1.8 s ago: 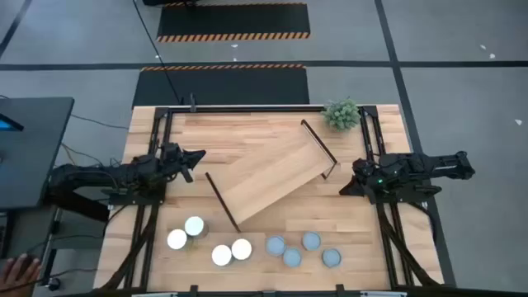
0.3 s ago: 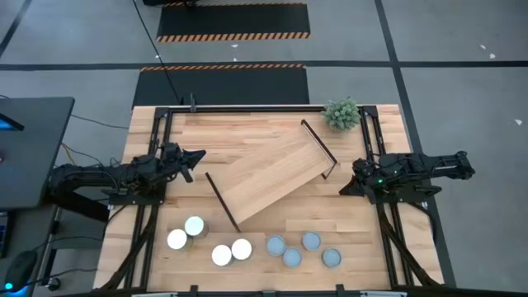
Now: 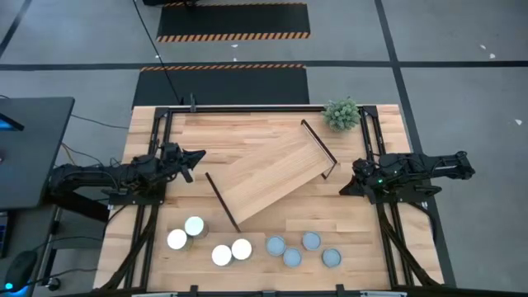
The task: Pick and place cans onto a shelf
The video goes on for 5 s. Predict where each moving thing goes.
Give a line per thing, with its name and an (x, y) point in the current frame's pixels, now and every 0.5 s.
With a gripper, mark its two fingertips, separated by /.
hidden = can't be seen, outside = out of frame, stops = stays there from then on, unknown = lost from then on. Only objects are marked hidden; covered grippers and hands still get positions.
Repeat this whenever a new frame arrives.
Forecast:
robot's left gripper: (205, 151)/(206, 152) (204, 148)/(204, 148) (202, 148)/(202, 148) (190, 144)/(190, 144) (180, 129)/(179, 131) (183, 134)/(181, 136) (201, 178)/(200, 179) (203, 229)/(203, 229) (198, 263)/(198, 263) (179, 295)/(179, 295) (155, 295)/outside
robot's right gripper: (339, 193)/(339, 193) (339, 193)/(339, 193) (336, 185)/(336, 185) (347, 160)/(346, 160) (369, 131)/(368, 131) (350, 133)/(349, 132) (322, 178)/(322, 177) (315, 208)/(315, 208) (310, 221)/(310, 221) (316, 227)/(315, 226) (314, 225)/(313, 221)

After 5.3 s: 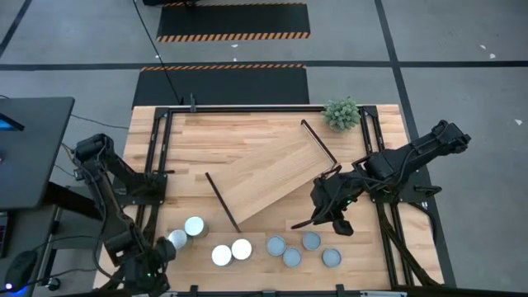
can with silver lid and yellow label: (179, 240) (179, 240) (180, 239) (185, 237) (191, 235) (195, 236) stops
tall can with silver lid: (196, 227) (196, 227) (196, 227) (200, 224) (204, 221) stops
robot's left gripper: (154, 274)/(161, 288) (163, 245)/(171, 261) (164, 243)/(173, 258) (175, 235)/(184, 249) (182, 238)/(192, 251) (187, 240)/(197, 252) (182, 247)/(191, 261) (187, 244)/(192, 260) (186, 243)/(192, 259) (182, 241)/(189, 256) (182, 247)/(189, 262)

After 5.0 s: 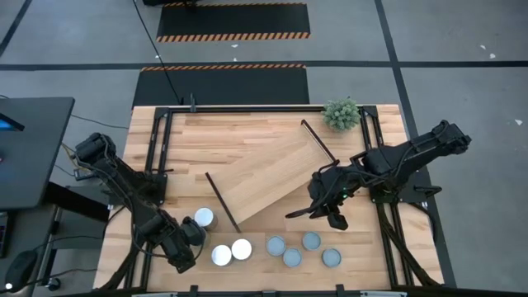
robot's left gripper: (182, 247)/(189, 262) (183, 249)/(189, 265) (181, 245)/(187, 261) (181, 243)/(189, 258) (179, 240)/(188, 255) (175, 237)/(186, 250) (179, 238)/(190, 250) (184, 237)/(196, 248) (184, 233)/(196, 244) (185, 231)/(201, 244) (185, 233)/(201, 246)
robot's right gripper: (310, 218)/(309, 213) (308, 214)/(307, 210) (308, 214)/(307, 210) (307, 215)/(306, 210) (305, 215)/(304, 210) (304, 215)/(302, 210) (297, 215)/(295, 210) (290, 214)/(288, 209) stops

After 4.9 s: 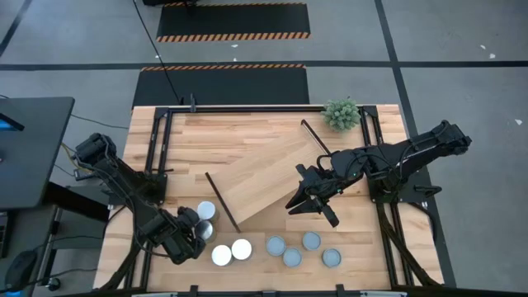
robot's left gripper: (185, 233)/(201, 246) (188, 235)/(204, 247) (188, 236)/(203, 249) (191, 253)/(205, 266) (191, 235)/(206, 249) (192, 228)/(210, 241) (191, 229)/(210, 241) (190, 233)/(210, 244) (194, 232)/(214, 241) (195, 230)/(212, 237) (194, 231)/(206, 243)
robot's right gripper: (288, 214)/(286, 208) (289, 214)/(286, 208) (288, 214)/(286, 208) (282, 202)/(280, 198) (291, 216)/(288, 212) (290, 215)/(288, 211) (289, 213)/(287, 209) (288, 213)/(286, 209) (288, 213)/(286, 208) (288, 212)/(286, 208) (297, 210)/(296, 206)

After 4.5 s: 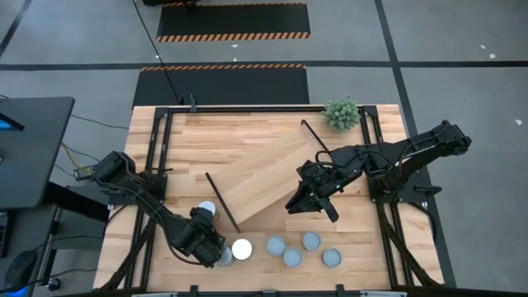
can with silver lid and yellow label: (205, 231) (199, 228) (194, 224) (206, 213) (224, 187) (226, 175) (224, 177) hidden hidden hidden hidden
robot's left gripper: (195, 230)/(212, 237) (194, 231)/(206, 243) (187, 222)/(195, 238) (200, 212)/(201, 226) (218, 181)/(223, 193) (222, 165)/(223, 182) (222, 167)/(224, 184) (217, 167)/(222, 184) (218, 169)/(222, 187) stops
robot's right gripper: (288, 212)/(286, 208) (297, 210)/(296, 206) (310, 203)/(310, 198) (312, 199)/(311, 194) (319, 192)/(318, 188) stops

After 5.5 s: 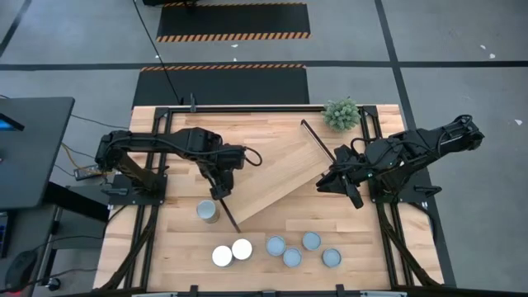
tall can with silver lid: (208, 212) (208, 212) (208, 212) (208, 212) (208, 212) (208, 212) (208, 212) (208, 212) (207, 214) (207, 228) (218, 227)
robot's left gripper: (215, 169)/(223, 189) (211, 173)/(219, 194) (211, 170)/(218, 191) (190, 183)/(199, 203) (189, 203)/(198, 222) (190, 207)/(198, 226) (197, 205)/(205, 223) (204, 203)/(213, 220) (207, 201)/(214, 215) (206, 225)/(207, 241) (224, 209)/(226, 226)

